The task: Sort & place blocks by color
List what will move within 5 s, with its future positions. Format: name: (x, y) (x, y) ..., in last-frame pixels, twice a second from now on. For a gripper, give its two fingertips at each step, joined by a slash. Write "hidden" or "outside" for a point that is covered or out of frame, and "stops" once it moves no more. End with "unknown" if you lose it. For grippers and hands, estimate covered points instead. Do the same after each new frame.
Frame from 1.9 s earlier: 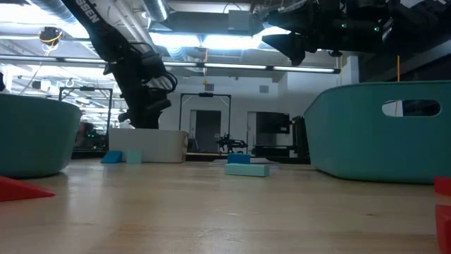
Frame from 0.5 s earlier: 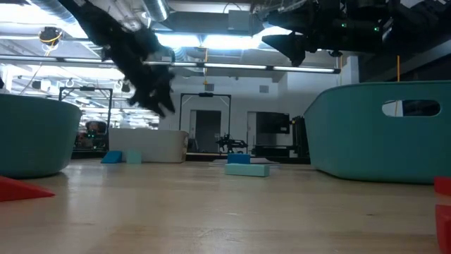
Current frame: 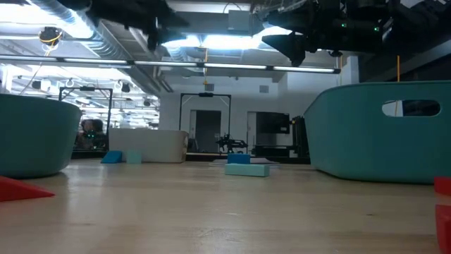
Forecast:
robot's left gripper: (187, 34)/(189, 23) (185, 24)/(182, 10) (177, 23)/(167, 8) (178, 22)/(169, 8) (176, 26)/(166, 6) (160, 21)/outside (99, 61)/(111, 22) (23, 139)/(30, 127) outside outside outside
robot's right gripper: (266, 19)/(261, 37) (266, 19)/(261, 37) (266, 19)/(261, 37) (266, 20)/(261, 37) (266, 20)/(261, 37) (266, 21)/(261, 39) (266, 32)/(261, 49) stops

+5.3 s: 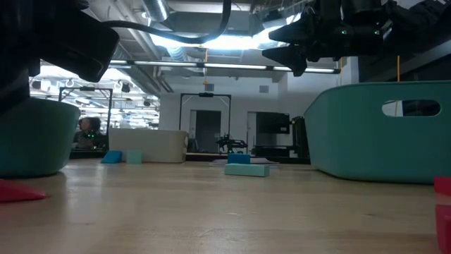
red wedge block: (8, 190) (112, 72) (174, 1) hidden (196, 2) (202, 13) (202, 14) (195, 54) (168, 71) (145, 102) hidden
robot's left gripper: outside (95, 102)/(87, 89) outside outside outside (211, 14)/(210, 7) (211, 17)/(210, 9) (201, 62)/(206, 60) (166, 73)/(172, 74) (145, 104)/(151, 104) (136, 135)/(142, 136)

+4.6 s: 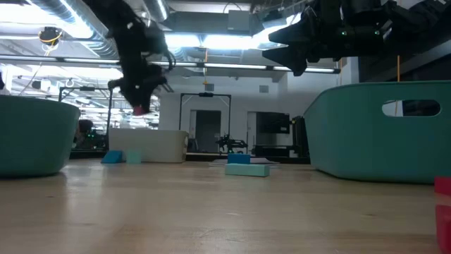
robot's left gripper: (140, 112)/(146, 112) (136, 138)/(142, 139) (135, 146)/(141, 147) (138, 152)/(144, 153) (137, 151)/(144, 153) (135, 151)/(146, 153) (135, 151)/(146, 153) (136, 144)/(147, 146) (148, 111)/(159, 110) (166, 81)/(176, 77) (201, 41)/(205, 28)

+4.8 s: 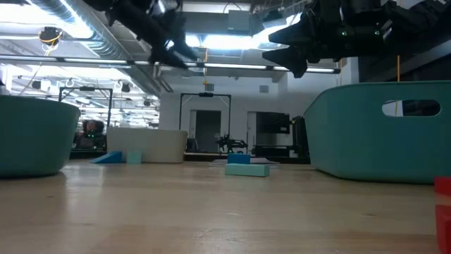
robot's left gripper: (189, 65)/(197, 58) (196, 17)/outside outside (187, 1)/outside (188, 5)/(188, 5) (188, 7)/(188, 7) stops
robot's right gripper: (266, 38)/(262, 55) (266, 37)/(262, 55) (266, 37)/(262, 54) (266, 37)/(262, 54) (266, 37)/(262, 54) (266, 37)/(262, 53) (267, 19)/(261, 36) outside outside outside outside/(447, 31)

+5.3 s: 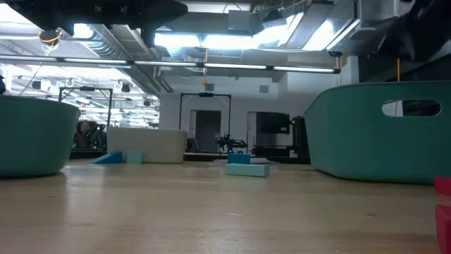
robot's right gripper: outside/(426, 63) outside outside outside/(446, 134) outside/(424, 128) outside/(370, 11) outside outside outside/(439, 157) outside/(426, 152) outside/(449, 162)

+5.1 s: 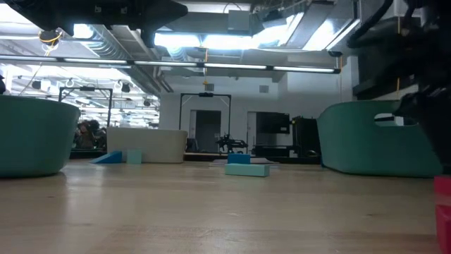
flat red rectangular block: (448, 186) (448, 186) (448, 186) (447, 186) (436, 177) (397, 135) (290, 58) (252, 22) (238, 9) (230, 13) (225, 13)
robot's left gripper: (188, 10)/(188, 10) (188, 10)/(188, 10) (188, 10)/(188, 10) (188, 10)/(188, 10) (188, 10)/(188, 10) (188, 10)/(188, 10) (188, 10)/(188, 10) (188, 13)/(188, 13) (188, 16)/(188, 16) (200, 15)/(199, 10) (218, 33)/(218, 21)
robot's right gripper: outside/(450, 168) outside outside outside outside (412, 146)/(395, 148) (279, 52)/(272, 61) outside/(237, 5) outside/(237, 6) (227, 9)/(226, 18) (222, 16)/(222, 24)

